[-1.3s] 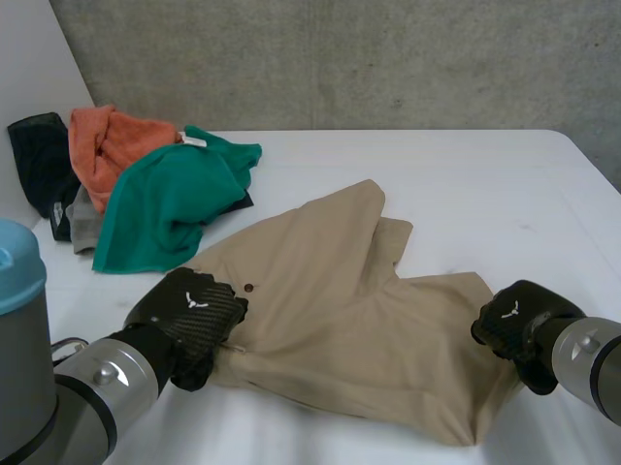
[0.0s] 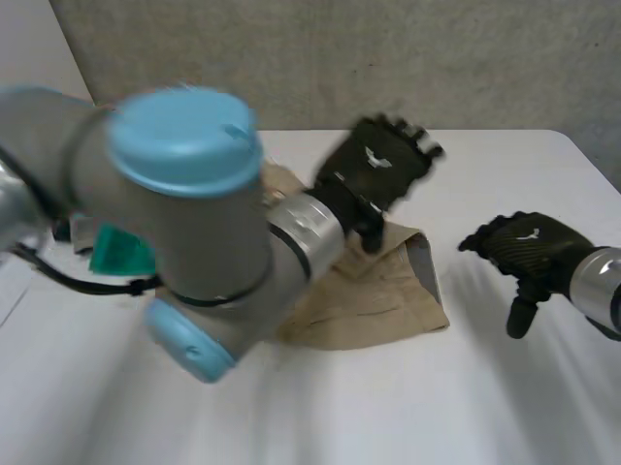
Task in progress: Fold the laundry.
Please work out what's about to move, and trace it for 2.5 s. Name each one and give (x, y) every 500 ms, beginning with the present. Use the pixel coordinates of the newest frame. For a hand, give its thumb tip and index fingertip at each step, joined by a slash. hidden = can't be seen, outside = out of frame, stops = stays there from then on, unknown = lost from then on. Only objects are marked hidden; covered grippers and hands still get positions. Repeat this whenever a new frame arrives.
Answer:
khaki shorts: (306, 276) (299, 273) (308, 236) (327, 186) (336, 169) (344, 153)
left robot hand: (371, 248)/(440, 150) (229, 319)/(273, 244) (168, 249)/(190, 201) (168, 120)/(173, 94) (200, 129)/(206, 105) (232, 139)/(239, 116)
right robot hand: (515, 332)/(460, 248) (451, 345)/(404, 276) (464, 272)/(433, 229) (512, 167)/(497, 151) (494, 163)/(480, 148) (475, 160)/(463, 146)

